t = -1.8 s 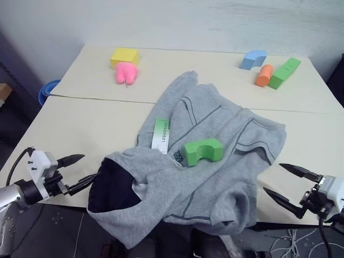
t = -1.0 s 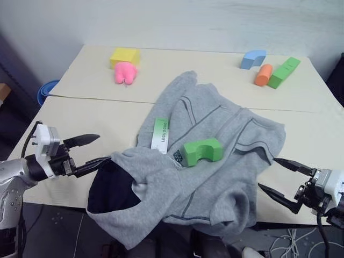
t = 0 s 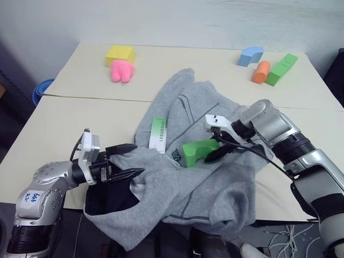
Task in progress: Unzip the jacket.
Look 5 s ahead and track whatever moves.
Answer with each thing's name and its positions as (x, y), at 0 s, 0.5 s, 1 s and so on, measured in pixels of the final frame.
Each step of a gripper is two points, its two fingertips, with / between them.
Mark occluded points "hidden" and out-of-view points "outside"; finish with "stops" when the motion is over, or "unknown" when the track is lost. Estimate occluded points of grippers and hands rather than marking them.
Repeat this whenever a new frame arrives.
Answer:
grey hooded jacket: (187, 160) (195, 159) (187, 159) (191, 159) (193, 159) (192, 158) (192, 156) (183, 151) (167, 146) (160, 145) (159, 146)
green arch block: (201, 152) (266, 113) (323, 144) (331, 147) (336, 149) (335, 149) (335, 149) (334, 149) (333, 148) (330, 147) (329, 146)
paper tags on zipper pull: (158, 135) (166, 134) (157, 135) (162, 135) (164, 135) (163, 134) (163, 134) (163, 123) (157, 108) (150, 105) (149, 107)
left gripper: (138, 146)/(145, 169) (139, 147)/(146, 171) (160, 156)/(163, 187) (161, 180)/(160, 212) (157, 186)/(156, 219) (149, 176)/(150, 199) (142, 175)/(143, 184) (117, 138)/(118, 142) (101, 112)/(101, 117) (100, 119)/(99, 132) (116, 139)/(113, 162)
right gripper: (210, 139)/(204, 161) (267, 111)/(261, 125) (324, 141)/(320, 153) (291, 148)/(282, 169) (270, 155)/(258, 181) (269, 158)/(255, 183) (265, 153)/(251, 178) (263, 150)/(248, 174) (255, 147)/(242, 172) (246, 146)/(238, 171) (242, 152)/(241, 169)

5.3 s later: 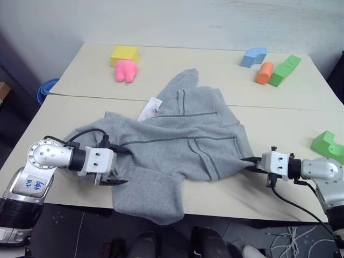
grey hooded jacket: (160, 146) (183, 162) (180, 173) (180, 173) (180, 172) (185, 170) (201, 167) stops
paper tags on zipper pull: (150, 109) (158, 120) (158, 123) (157, 124) (156, 124) (163, 122) (189, 116) (188, 116) (188, 115) (190, 112) (201, 107)
left gripper: (133, 153)/(128, 181) (137, 192)/(135, 196) (121, 197)/(118, 208) (128, 177)/(125, 198) (135, 154)/(135, 181) (135, 152)/(137, 179) (137, 148)/(140, 175) (142, 142)/(145, 168) (158, 134)/(162, 158) (163, 130)/(169, 151) (160, 132)/(169, 152)
right gripper: (240, 159)/(243, 167) (275, 226)/(271, 235) (263, 230)/(265, 247) (255, 188)/(256, 207) (245, 142)/(236, 154) (248, 133)/(244, 136) (279, 118)/(276, 125) (269, 125)/(259, 142) (215, 119)/(211, 139) (181, 115)/(180, 135) (185, 112)/(187, 126)

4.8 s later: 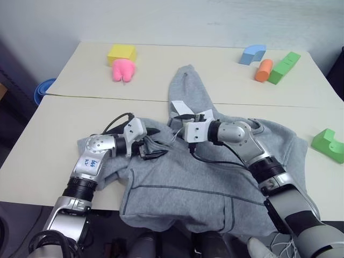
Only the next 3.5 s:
grey hooded jacket: (200, 167) (201, 167) (202, 167) (203, 167) (207, 169) (205, 170) (198, 173) (195, 173)
green arch block: (329, 146) (331, 146) (332, 147) (326, 146) (321, 141) (319, 141) (320, 142) (323, 144)
paper tags on zipper pull: (191, 112) (217, 99) (243, 86) (312, 102) hidden hidden hidden (312, 166)
left gripper: (160, 131)/(168, 151) (160, 134)/(170, 153) (160, 138)/(171, 156) (155, 143)/(167, 161) (149, 149)/(160, 166) (143, 153)/(153, 171) (136, 157)/(146, 176) (123, 163)/(130, 185)
right gripper: (173, 117)/(175, 134) (204, 104)/(205, 115) (234, 91)/(234, 97) (302, 110)/(301, 115) outside outside outside (333, 153)/(322, 159)

